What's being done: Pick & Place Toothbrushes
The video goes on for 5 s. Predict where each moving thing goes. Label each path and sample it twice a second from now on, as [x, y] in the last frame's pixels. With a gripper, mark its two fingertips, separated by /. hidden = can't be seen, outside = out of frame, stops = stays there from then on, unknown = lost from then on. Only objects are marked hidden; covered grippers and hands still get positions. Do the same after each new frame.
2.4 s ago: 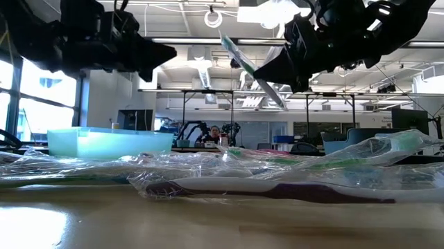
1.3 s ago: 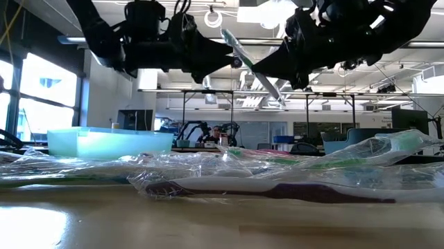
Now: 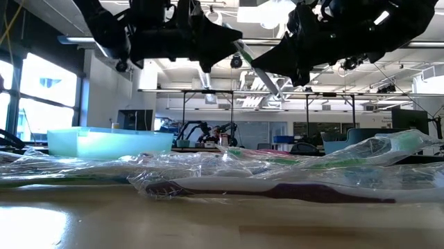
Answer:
green wrapped toothbrush: [253, 62] [253, 62] [253, 62] [253, 63] [247, 66] [233, 67] [190, 62] [151, 76] [114, 95] [104, 111] [101, 118]
robot's left gripper: [242, 47]/[240, 37] [242, 48]/[241, 39] [242, 45]/[241, 43] [241, 48]/[241, 47] [241, 48]/[241, 47] [231, 55]/[231, 55] [189, 47]/[189, 46] [139, 63]/[139, 63] [118, 82]/[119, 82] [111, 100]/[112, 100] [111, 106]/[114, 108]
robot's right gripper: [252, 65]/[252, 65] [252, 65]/[252, 66] [252, 65]/[252, 66] [253, 68]/[253, 70] [252, 63]/[253, 72] [262, 60]/[263, 74] [267, 67]/[268, 79] [269, 76]/[271, 86] stops

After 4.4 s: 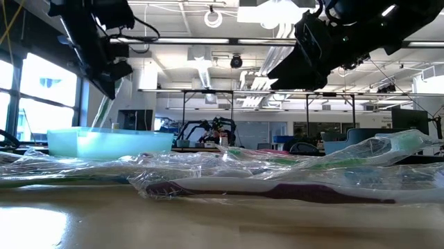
green wrapped toothbrush: [105, 109] [101, 118] hidden hidden hidden hidden hidden hidden hidden hidden hidden
robot's left gripper: [112, 97]/[113, 97] [111, 106]/[113, 108] [117, 103]/[124, 106] [120, 102]/[126, 106] [146, 103]/[147, 103] [166, 86]/[166, 86] [168, 80]/[168, 80] [168, 66]/[168, 66] [146, 64]/[146, 64] [124, 57]/[124, 57] [122, 60]/[122, 60]

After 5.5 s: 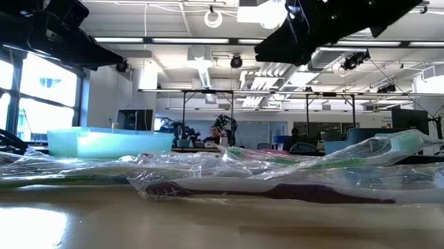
orange wrapped toothbrush: [212, 158] [212, 158] [212, 158] [216, 156] [219, 154] [223, 152] [220, 109] [216, 66] [217, 51] [207, 46] [178, 49]
robot's left gripper: [122, 60]/[122, 60] [122, 60]/[122, 60] [123, 60]/[123, 60] [123, 60]/[123, 60] [123, 61]/[122, 61] [122, 61]/[122, 61] [122, 59]/[122, 59] [121, 57]/[120, 56] [123, 59]/[123, 59] [126, 48]/[126, 48] [123, 43]/[122, 41]
robot's right gripper: [255, 51]/[256, 58] [252, 97]/[253, 98] [253, 146]/[254, 144] [253, 164]/[253, 161] [254, 163]/[254, 162] [256, 157]/[256, 157] [252, 98]/[251, 98] [245, 75]/[246, 75] [244, 67]/[244, 66] [240, 63]/[240, 63] [211, 64]/[211, 63]

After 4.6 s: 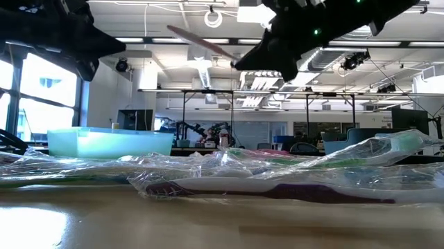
orange wrapped toothbrush: [206, 46] [174, 50] [156, 52] [138, 54] [140, 75] [146, 83] [147, 86] [147, 85] [139, 76] [122, 84] [116, 85]
robot's left gripper: [125, 48]/[125, 47] [123, 46]/[122, 41] [106, 66]/[102, 48] [104, 68]/[102, 49] [116, 77]/[116, 56] [129, 89]/[131, 68] [134, 96]/[137, 75] [130, 93]/[132, 72] [130, 94]/[133, 73] [121, 97]/[124, 75] [112, 104]/[115, 83]
robot's right gripper: [237, 67]/[237, 67] [209, 67]/[209, 66] [199, 77]/[199, 76] [195, 82]/[195, 81] [206, 102]/[205, 101] [207, 104]/[207, 103] [208, 107]/[208, 106] [208, 107]/[208, 106] [199, 99]/[199, 98] [175, 110]/[175, 109] [172, 101]/[172, 100]

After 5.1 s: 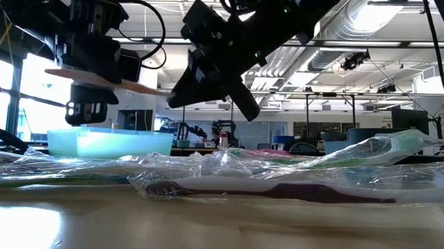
orange wrapped toothbrush: [115, 84] [117, 88] [120, 88] [125, 87] [131, 88] [130, 89] [129, 83] [126, 75] [83, 53] [55, 30] [31, 42]
robot's left gripper: [112, 101]/[115, 84] [113, 96]/[114, 89] [113, 95]/[114, 89] [113, 95]/[113, 89] [123, 97]/[122, 91] [122, 97]/[122, 91] [123, 98]/[123, 92] [123, 84]/[122, 79] [86, 57]/[86, 50] [20, 34]/[18, 25] outside
robot's right gripper: [172, 102]/[172, 101] [172, 102]/[171, 100] [187, 101]/[184, 83] [235, 94]/[233, 85] [284, 112]/[284, 111] [280, 102]/[280, 102] [288, 67]/[288, 67] [288, 65]/[288, 65] [288, 64]/[288, 64] [287, 61]/[287, 61] [287, 57]/[287, 57]

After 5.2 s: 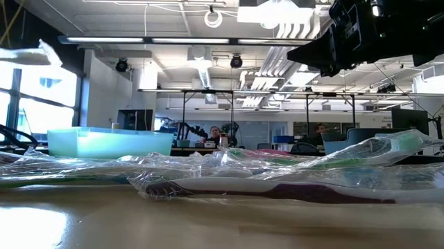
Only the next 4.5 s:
orange wrapped toothbrush: [19, 56] [4, 59] hidden hidden hidden hidden hidden hidden hidden hidden
robot's left gripper: outside outside outside outside outside outside outside outside outside [22, 66]/[22, 66]

